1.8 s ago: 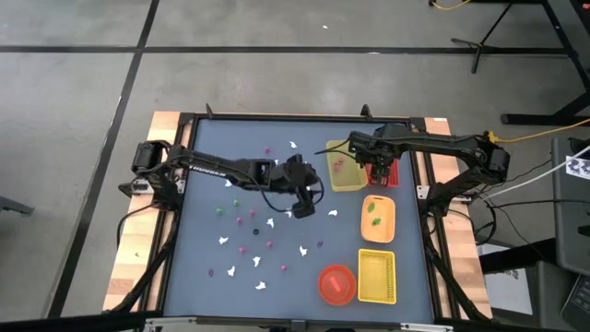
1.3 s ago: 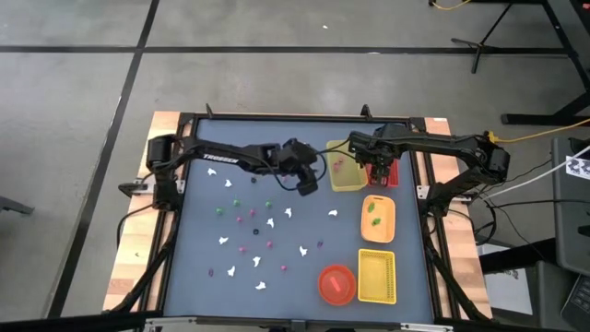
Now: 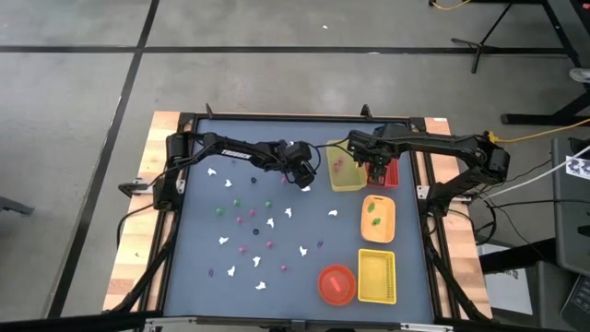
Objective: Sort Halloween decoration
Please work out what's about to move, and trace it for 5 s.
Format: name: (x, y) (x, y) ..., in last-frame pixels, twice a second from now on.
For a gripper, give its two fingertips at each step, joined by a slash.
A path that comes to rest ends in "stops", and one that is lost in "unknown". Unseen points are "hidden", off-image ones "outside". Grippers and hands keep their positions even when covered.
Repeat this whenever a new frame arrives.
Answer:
robot's left gripper: (300, 161)/(305, 168) (298, 162)/(304, 168) (298, 162)/(303, 169) (299, 164)/(302, 167) (300, 165)/(301, 166) (301, 166)/(301, 166) (301, 166)/(301, 166) (306, 165)/(306, 165) (314, 187)/(314, 187) (320, 228)/(320, 228) (328, 264)/(328, 264)

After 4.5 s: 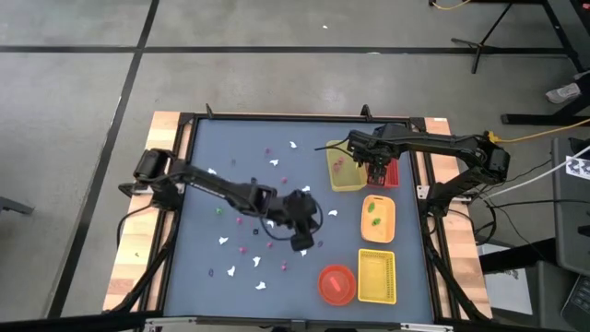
robot's left gripper: (320, 228)/(320, 228) (328, 264)/(328, 264) (330, 283)/(330, 283) (329, 286)/(329, 286) (330, 281)/(330, 282) (330, 278)/(331, 283) (331, 277)/(331, 283) (321, 278)/(321, 285) (299, 271)/(300, 277) (290, 268)/(291, 274) (288, 264)/(289, 270)

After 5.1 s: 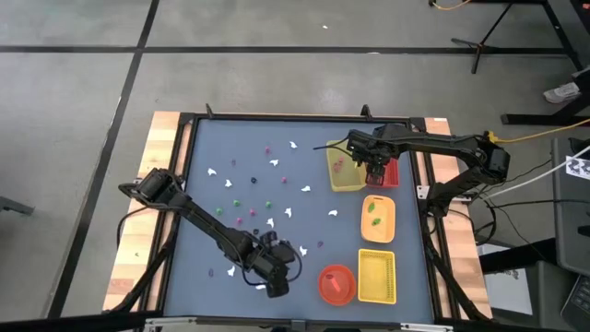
robot's left gripper: (287, 263)/(288, 269) (284, 266)/(286, 271) (285, 264)/(287, 270) (285, 264)/(287, 270) (285, 266)/(287, 271) (285, 264)/(287, 270) (285, 268)/(286, 269) (293, 260)/(293, 262) (317, 216)/(317, 218) (335, 171)/(335, 172) (341, 161)/(341, 162)

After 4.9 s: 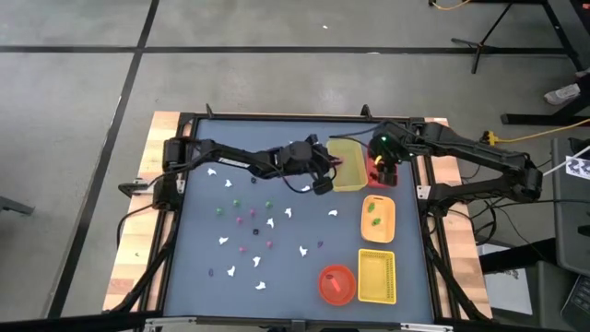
small pink decoration: (341, 162) (339, 165) (338, 167) (336, 174) stops
robot's left gripper: (341, 161)/(341, 162) (339, 164)/(339, 166) (338, 161)/(341, 168) (338, 159)/(341, 170) (338, 159)/(341, 170) (338, 159)/(341, 170) (336, 160)/(339, 172) (322, 177)/(323, 190) (288, 203)/(289, 215) (266, 223)/(268, 235) (255, 225)/(258, 237)

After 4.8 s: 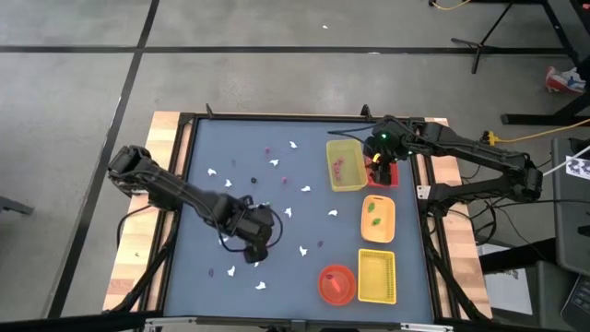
small black decoration: hidden hidden hidden hidden hidden hidden hidden hidden (313, 189) (317, 182) (324, 170)
robot's left gripper: (260, 226)/(264, 238) (253, 227)/(256, 238) (254, 228)/(258, 238) (255, 226)/(259, 236) (256, 228)/(258, 234) (257, 230)/(258, 232) (257, 230)/(258, 231) (272, 226)/(272, 228) (303, 197)/(303, 199) (320, 175)/(321, 177) (323, 169)/(323, 171)
robot's right gripper: (366, 167)/(367, 157) (366, 167)/(367, 157) (366, 167)/(367, 157) (366, 167)/(367, 157) (366, 167)/(367, 157) (366, 167)/(367, 157) (366, 167)/(367, 157) (355, 164)/(356, 154) (340, 164)/(341, 156) (328, 165)/(327, 161) (328, 164)/(325, 160)

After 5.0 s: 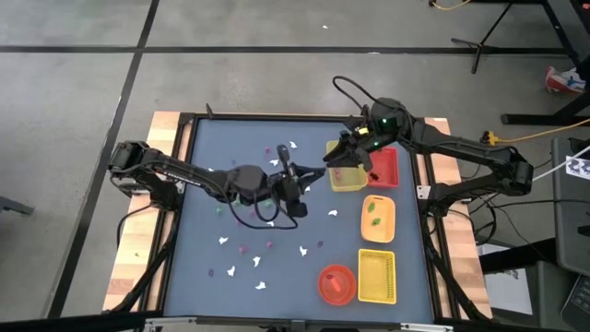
small black decoration: (324, 170) (324, 166) (324, 163) (324, 160) (323, 159) (321, 158) (320, 160) (319, 162) (324, 162) (333, 160) hidden
robot's left gripper: (323, 169)/(323, 171) (325, 163)/(326, 166) (324, 161)/(324, 164) (323, 159)/(323, 161) (324, 158)/(324, 160) (324, 154)/(325, 156) (324, 154)/(325, 156) (324, 153)/(325, 159) (321, 157)/(323, 168) (315, 172)/(315, 182) (300, 200)/(301, 210)
robot's right gripper: (328, 164)/(325, 160) (329, 163)/(325, 158) (329, 163)/(324, 158) (327, 160)/(323, 155) (327, 160)/(323, 154) (327, 159)/(323, 155) (325, 157)/(325, 157) (325, 157)/(325, 157) (327, 163)/(327, 162) (360, 156)/(361, 155) (378, 164)/(379, 162)

